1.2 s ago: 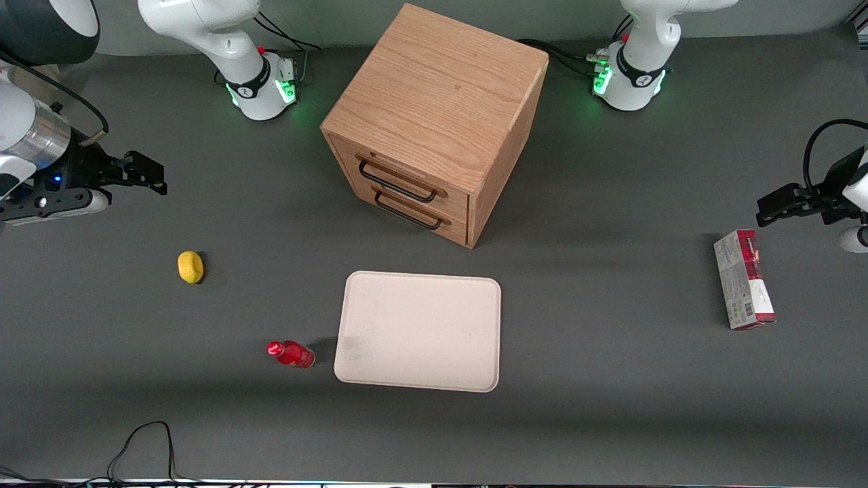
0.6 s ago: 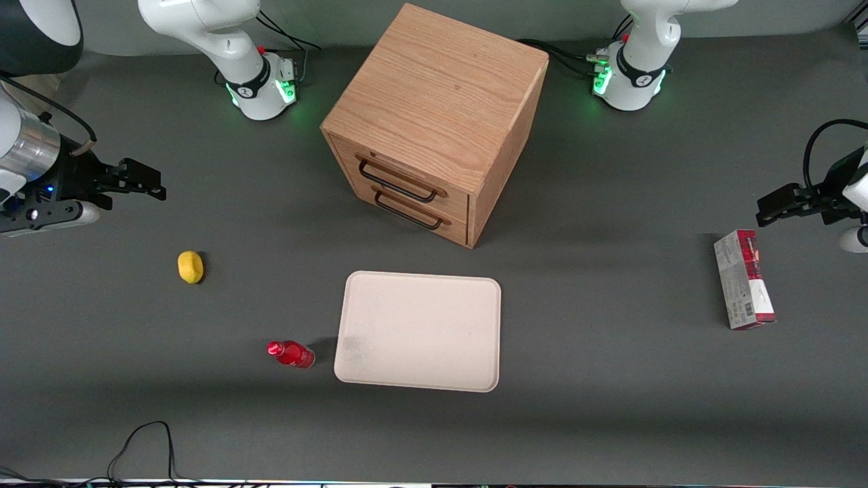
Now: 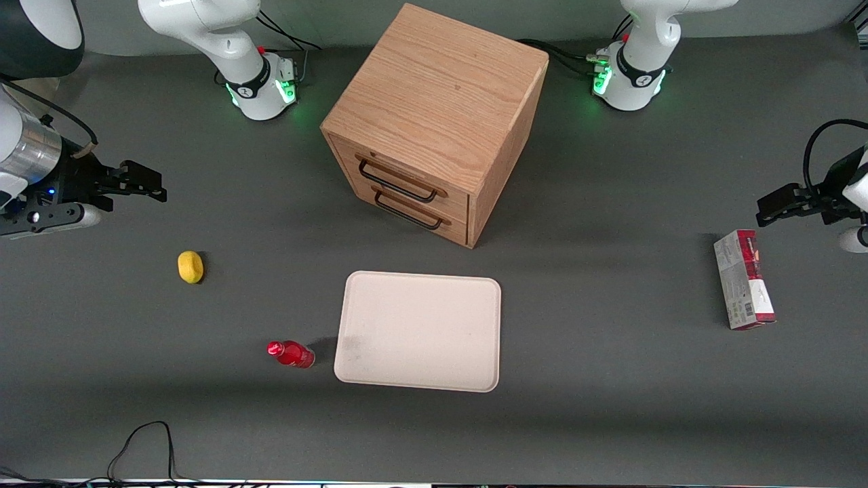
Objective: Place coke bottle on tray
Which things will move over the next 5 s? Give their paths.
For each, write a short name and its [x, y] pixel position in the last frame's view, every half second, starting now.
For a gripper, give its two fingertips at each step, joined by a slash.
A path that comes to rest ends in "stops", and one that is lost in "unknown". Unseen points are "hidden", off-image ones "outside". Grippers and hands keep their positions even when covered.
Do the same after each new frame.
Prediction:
gripper: [115, 206]/[164, 197] [117, 221]/[167, 213] [191, 267]/[240, 267] [194, 271]/[243, 272] [214, 307]/[261, 308] [240, 335]/[285, 336] [251, 339]/[293, 340] [258, 345]/[299, 346] [260, 346]/[300, 347] [272, 347]/[292, 347] [275, 347]/[289, 347]

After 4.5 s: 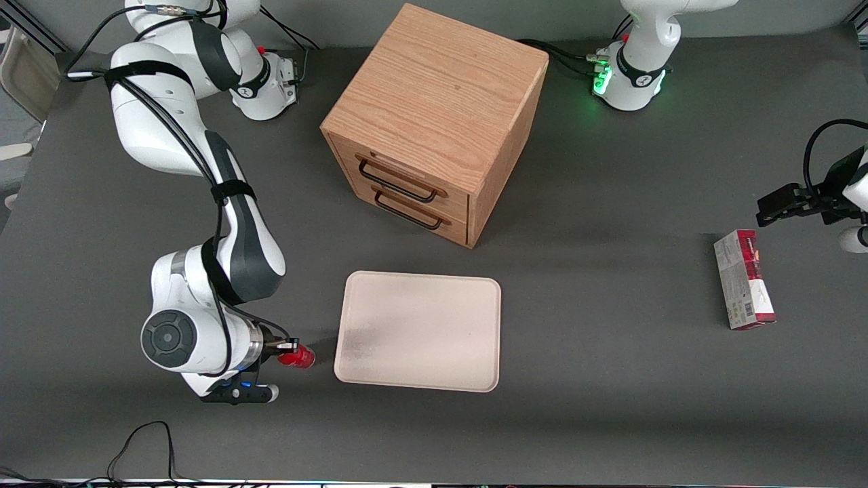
red coke bottle: [292, 354] [289, 347] [279, 335] [220, 283] [218, 267] [287, 315] [332, 346] [340, 350] stops
gripper: [273, 347]/[291, 347] [275, 347]/[289, 347] [260, 332]/[274, 332] [191, 274]/[208, 275] [184, 244]/[201, 246] [274, 307]/[288, 312] [312, 335]/[324, 342] [333, 335]/[345, 342] [334, 335]/[345, 343] [329, 333]/[350, 346] [321, 328]/[355, 351]

